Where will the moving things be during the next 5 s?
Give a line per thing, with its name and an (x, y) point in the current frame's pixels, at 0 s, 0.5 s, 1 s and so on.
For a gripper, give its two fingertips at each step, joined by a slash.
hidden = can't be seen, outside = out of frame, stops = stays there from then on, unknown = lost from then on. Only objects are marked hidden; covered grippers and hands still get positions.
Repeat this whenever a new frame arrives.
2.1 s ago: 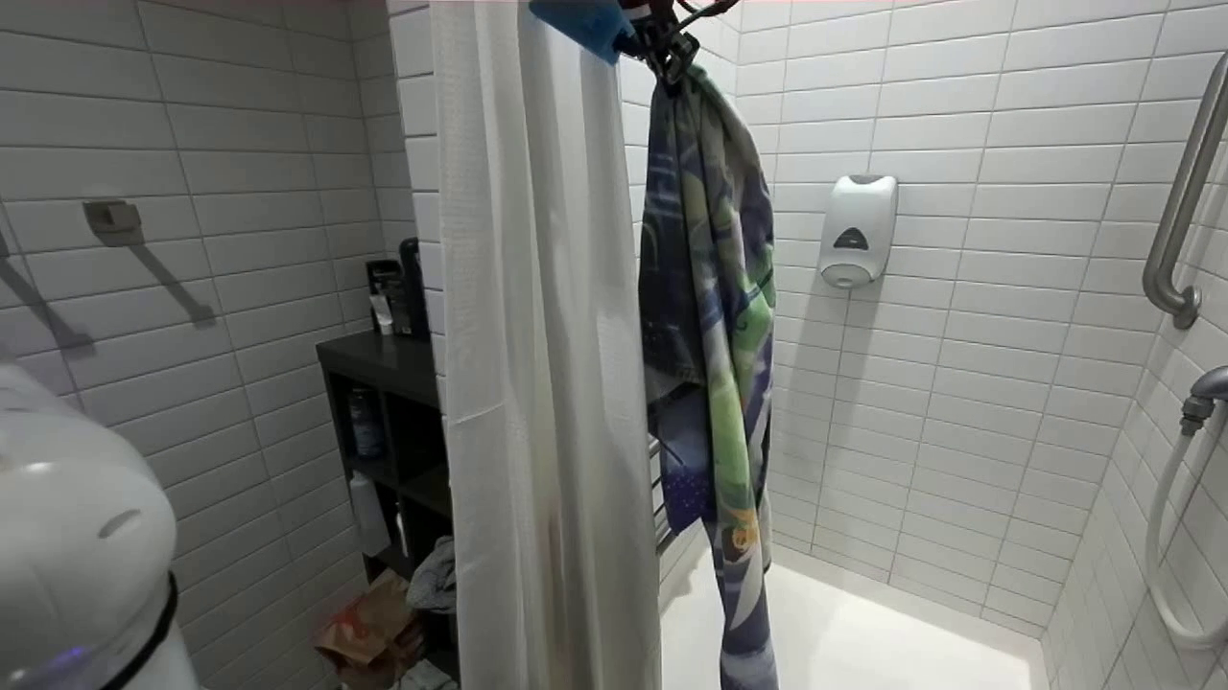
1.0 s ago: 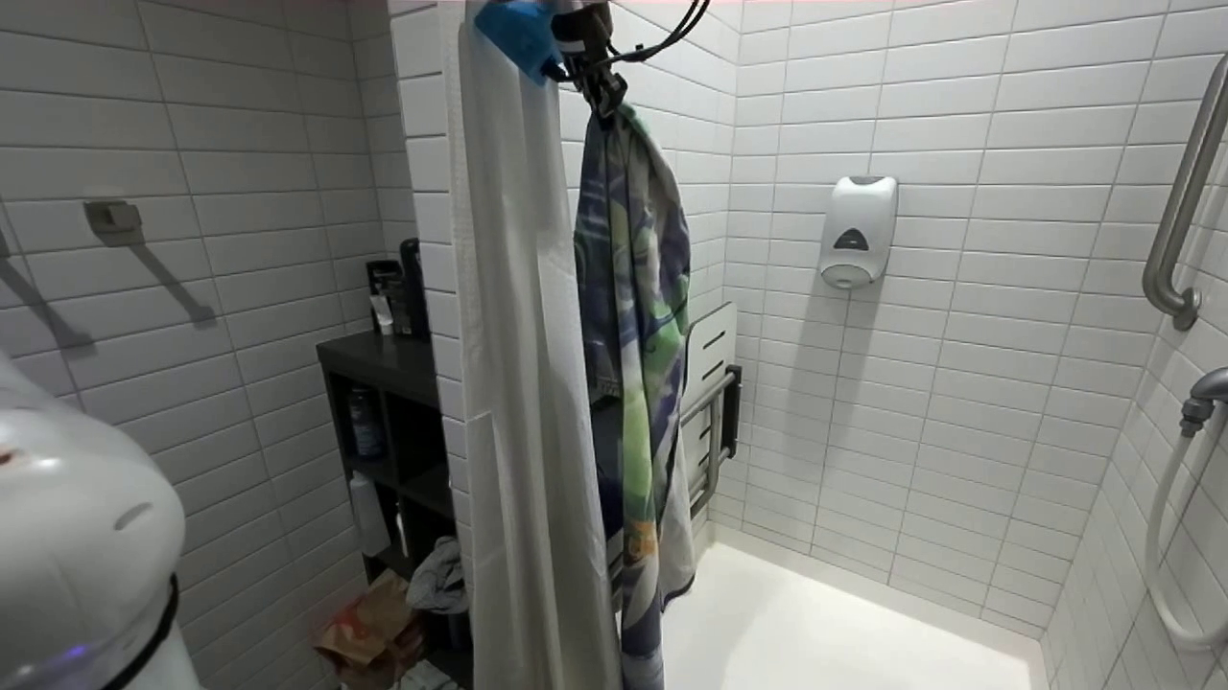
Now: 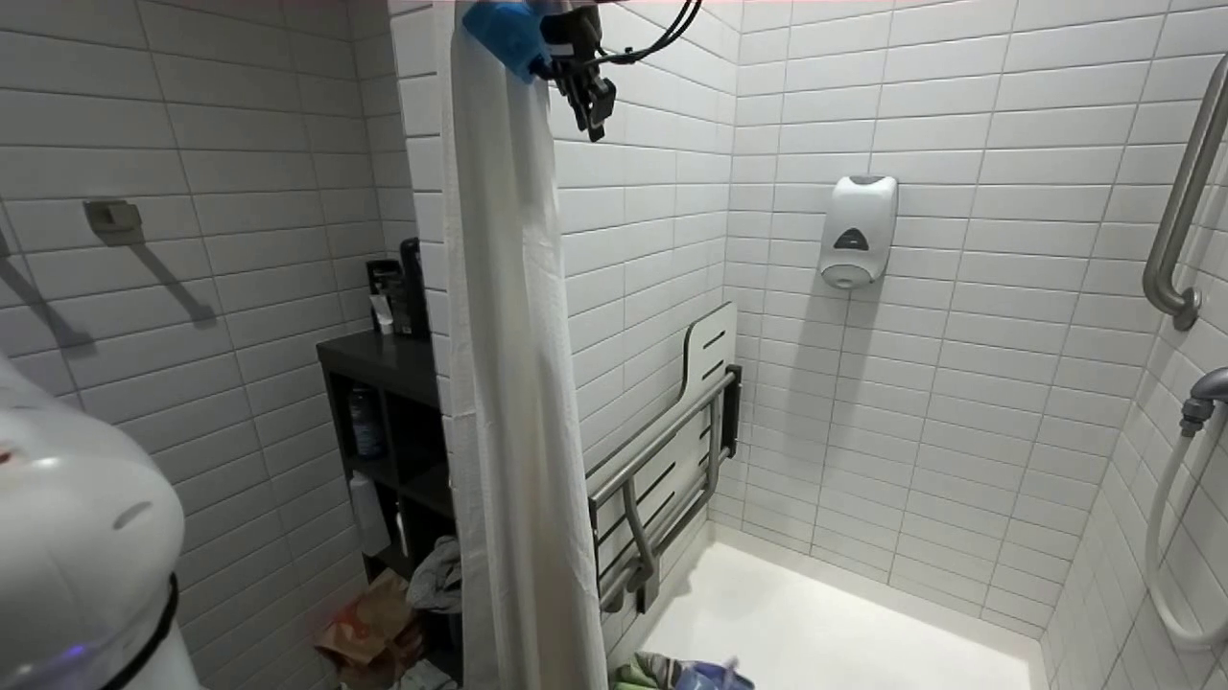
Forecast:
white shower curtain: (516, 362) (518, 362) (528, 354) (542, 342) stops
gripper: (597, 139)/(586, 129) (598, 140)/(586, 129) (626, 143)/(598, 117) (674, 97)/(629, 85) (683, 66)/(629, 72) (537, 91)/(485, 77) (450, 105)/(395, 81) (407, 128)/(350, 108) (388, 154)/(330, 137) (387, 168)/(331, 152) (353, 198)/(294, 186)

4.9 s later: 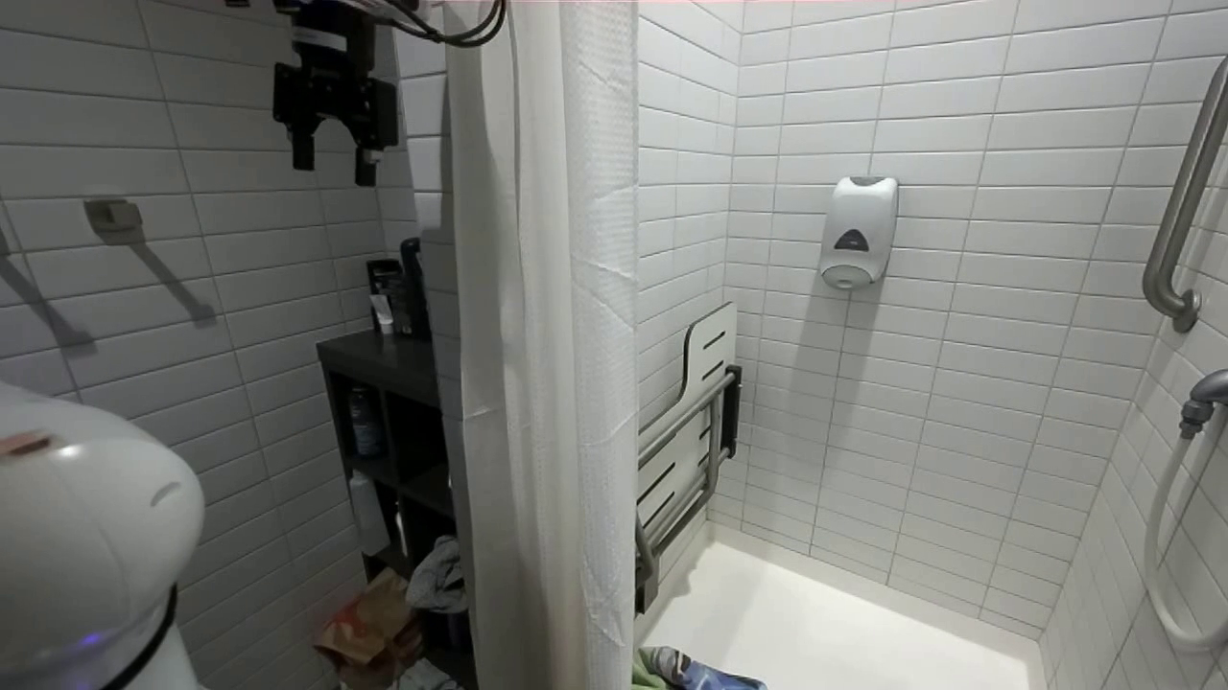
gripper: (365, 187)/(307, 172) (340, 220)/(275, 211) (356, 242)/(288, 228) (373, 242)/(299, 224) (371, 242)/(297, 224) (315, 256)/(239, 229) (249, 290)/(167, 274) (244, 302)/(163, 299) (238, 300)/(161, 310) (262, 284)/(195, 299) (300, 256)/(242, 268)

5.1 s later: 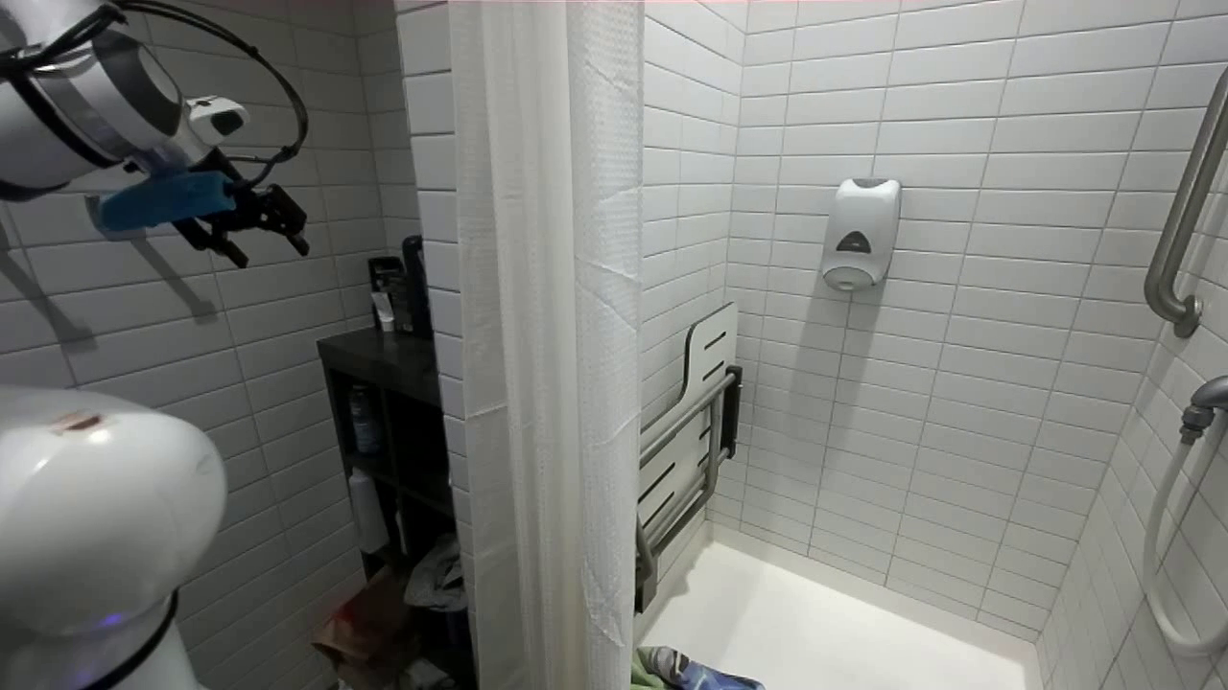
gripper: (305, 253)/(248, 265) (331, 243)/(283, 258) (345, 255)/(301, 272) (356, 279)/(311, 292) (351, 288)/(304, 300) (345, 287)/(298, 298) (354, 285)/(309, 296) (366, 293)/(325, 306) (385, 290)/(350, 304) (394, 304)/(361, 317) (414, 306)/(384, 317)

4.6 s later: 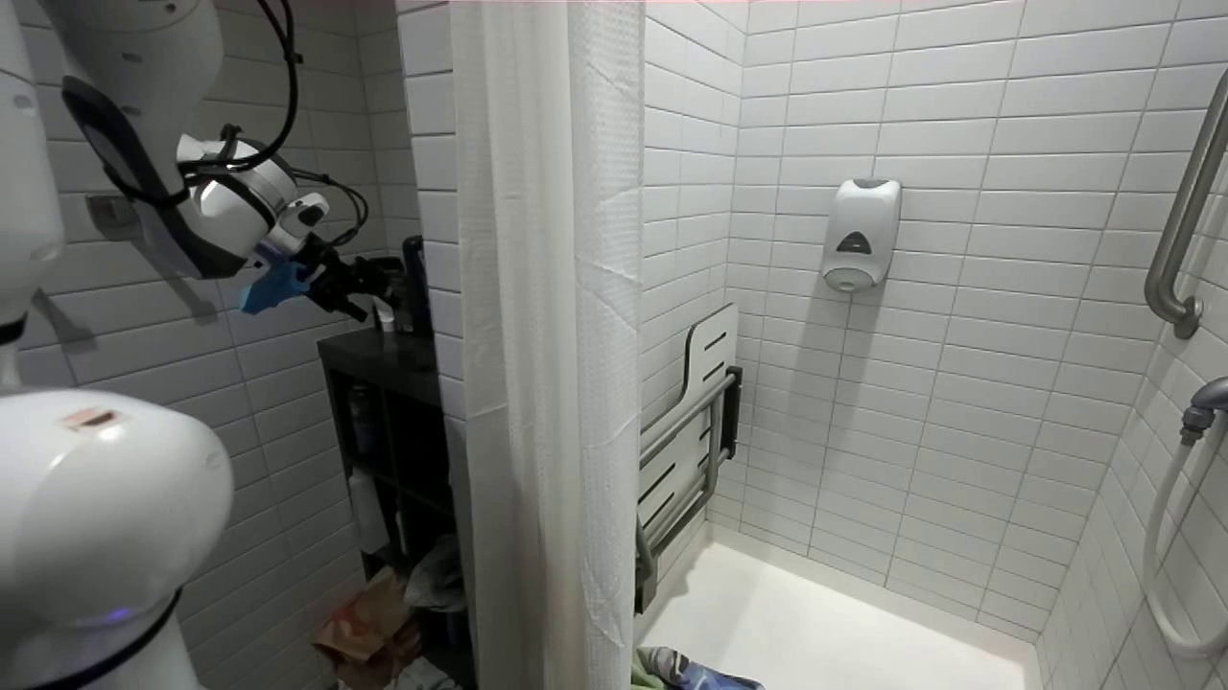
gripper: (398, 306)/(366, 318) (416, 306)/(388, 317) (424, 294)/(397, 305) (425, 296)/(398, 308) (430, 291)/(404, 302) (434, 283)/(408, 293) (435, 281)/(409, 291) (437, 282)/(413, 291) (442, 286)/(419, 294) (446, 280)/(425, 288) (449, 282)/(428, 289)

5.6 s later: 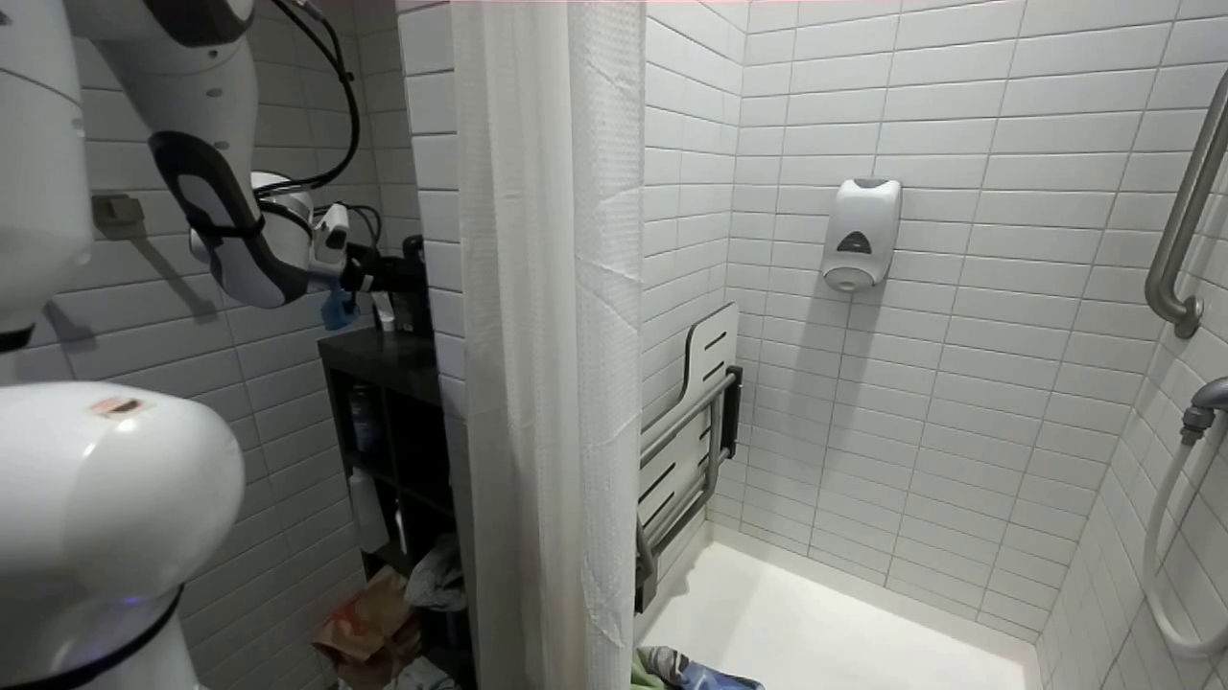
white body wash bottle: hidden hidden hidden hidden hidden hidden (415, 299) (367, 288) (323, 282) (319, 268) (339, 248)
gripper: (451, 283)/(433, 290) (455, 286)/(438, 293) (465, 286)/(449, 292) (472, 286)/(458, 291) (480, 290)/(473, 292) (472, 289)/(464, 291) (432, 274)/(424, 277) (385, 262)/(375, 266) (340, 254)/(331, 261) (317, 246)/(309, 253) (342, 219)/(338, 228)

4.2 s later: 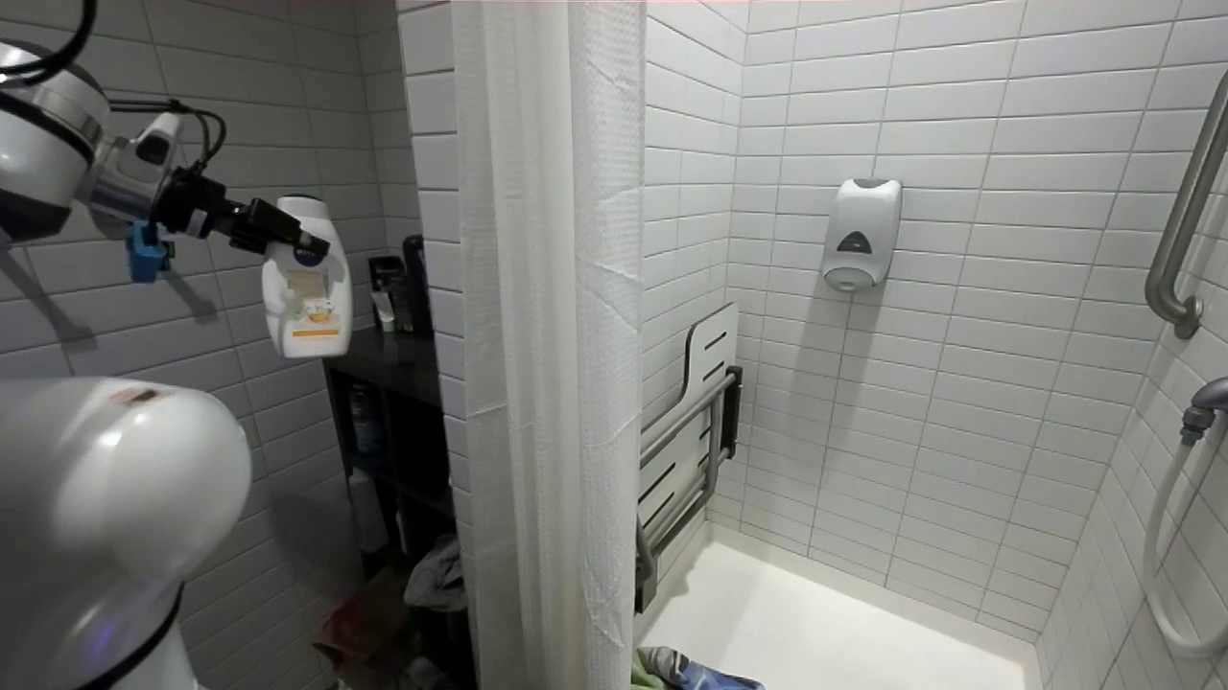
white body wash bottle: (307, 280) (327, 260) (347, 240) (370, 226) (433, 220) (552, 178) (736, 143) (802, 140) (824, 149) (839, 164) (844, 176)
gripper: (328, 251)/(320, 258) (320, 238)/(313, 246) (364, 212)/(361, 220) (397, 189)/(399, 194) (457, 196)/(462, 197) (589, 140)/(581, 147) (813, 77)/(770, 89) (923, 19)/(864, 29) (903, 83)/(849, 84) (898, 127)/(846, 125) (906, 135)/(852, 136)

